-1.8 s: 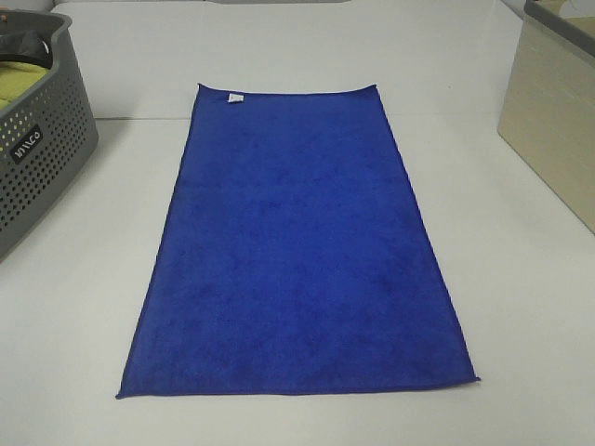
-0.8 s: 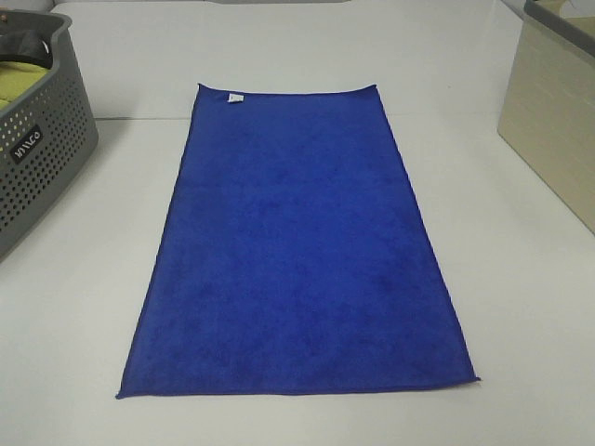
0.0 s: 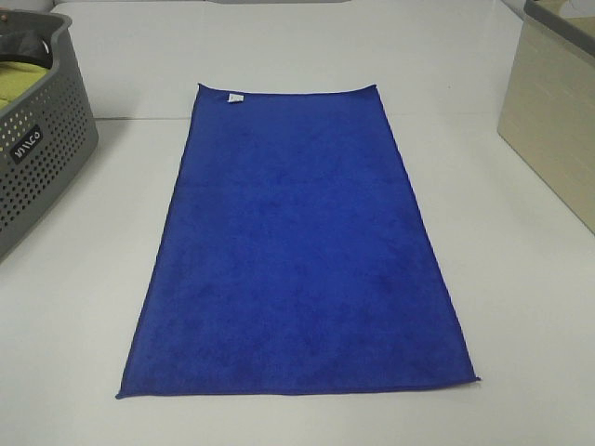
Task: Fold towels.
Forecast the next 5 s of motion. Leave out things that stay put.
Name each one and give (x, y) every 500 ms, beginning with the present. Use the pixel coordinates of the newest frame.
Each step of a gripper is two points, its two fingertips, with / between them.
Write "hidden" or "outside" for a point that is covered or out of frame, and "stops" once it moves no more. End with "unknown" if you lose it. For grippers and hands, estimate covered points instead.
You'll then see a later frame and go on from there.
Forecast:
left gripper: outside outside outside outside outside outside outside outside (94, 319)/(36, 361) (142, 319)/(89, 358) (190, 320)/(142, 354)
right gripper: outside outside outside outside outside outside outside (568, 276)/(591, 292) (478, 313)/(531, 329) (450, 322)/(497, 343) (423, 331)/(463, 357)

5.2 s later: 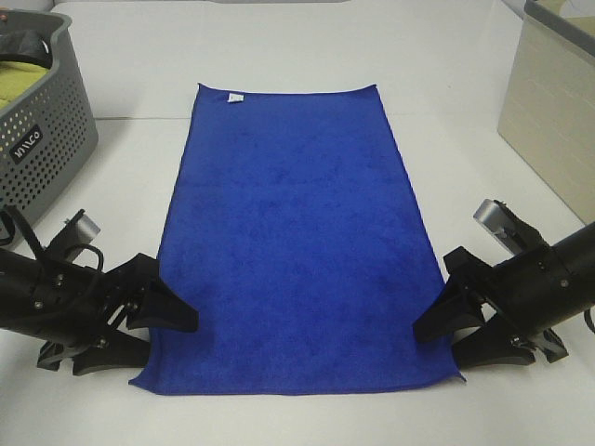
blue towel: (296, 251) (297, 252) (298, 261) (296, 271) (296, 228) (295, 195) (294, 173) (293, 165) (293, 168) stops
left gripper: (197, 321)/(153, 354) (170, 345)/(168, 352) (147, 367)/(144, 374) (137, 361)/(134, 367) (164, 245)/(162, 251) (192, 145)/(189, 150) (204, 93)/(201, 98) (206, 90)/(203, 96) (210, 96)/(195, 104) (219, 89)/(180, 100) (204, 142)/(162, 160)
right gripper: (416, 333)/(452, 356) (440, 348)/(444, 354) (461, 368)/(466, 374) (472, 360)/(476, 367) (458, 225)/(462, 232) (421, 129)/(425, 135) (398, 96)/(402, 100) (391, 100)/(395, 106) (389, 110)/(405, 116) (385, 109)/(424, 115) (396, 128)/(435, 137)

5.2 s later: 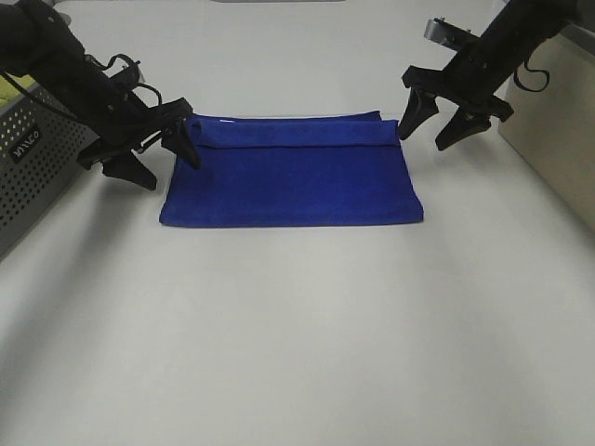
blue towel: (292, 172) (292, 172) (292, 172) (292, 172) (285, 192) (284, 232) (286, 202) (286, 196) stops
left gripper: (198, 164)/(154, 186) (196, 180)/(165, 195) (194, 195)/(177, 204) (190, 210)/(186, 213) (166, 240)/(161, 243) (138, 273)/(131, 277) (158, 207)/(152, 210) (168, 190)/(148, 198) (176, 182)/(140, 195) (184, 174)/(133, 192) (192, 181)/(144, 200)
right gripper: (401, 136)/(439, 146) (398, 160)/(424, 168) (394, 184)/(410, 190) (392, 207)/(397, 210) (405, 212)/(410, 215) (431, 266)/(436, 270) (418, 181)/(423, 185) (407, 164)/(424, 171) (396, 160)/(428, 169) (386, 155)/(432, 167) (386, 155)/(434, 167)

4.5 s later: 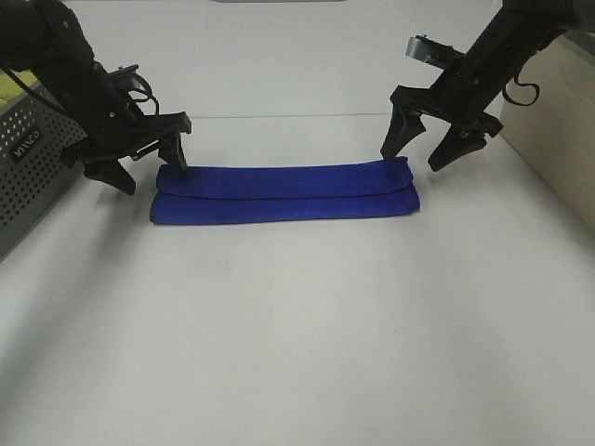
blue towel: (285, 193) (285, 193) (281, 194) (277, 186) (274, 177) (288, 179) (299, 181) (302, 184) (302, 184) (303, 184) (309, 185)
left gripper: (184, 174)/(132, 191) (193, 181)/(144, 201) (181, 189)/(169, 195) (201, 148)/(195, 151) (226, 100)/(220, 103) (290, 114)/(273, 124) (337, 114)/(309, 134) (318, 83)/(287, 111) (250, 70)/(221, 95) (245, 75)/(217, 101) (241, 73)/(212, 97)
right gripper: (385, 155)/(432, 167) (386, 155)/(434, 167) (385, 154)/(433, 166) (385, 154)/(433, 165) (385, 154)/(433, 165) (383, 153)/(431, 165) (377, 149)/(424, 164) (349, 130)/(392, 155) (306, 112)/(342, 146) (300, 143)/(335, 174) (345, 147)/(382, 171)

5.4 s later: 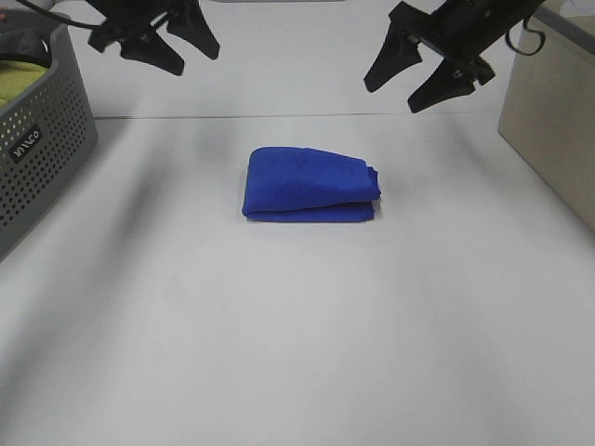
right gripper: (368, 87)/(412, 108) (426, 29)/(487, 36) (486, 96)/(557, 95) outside outside outside outside outside outside outside outside

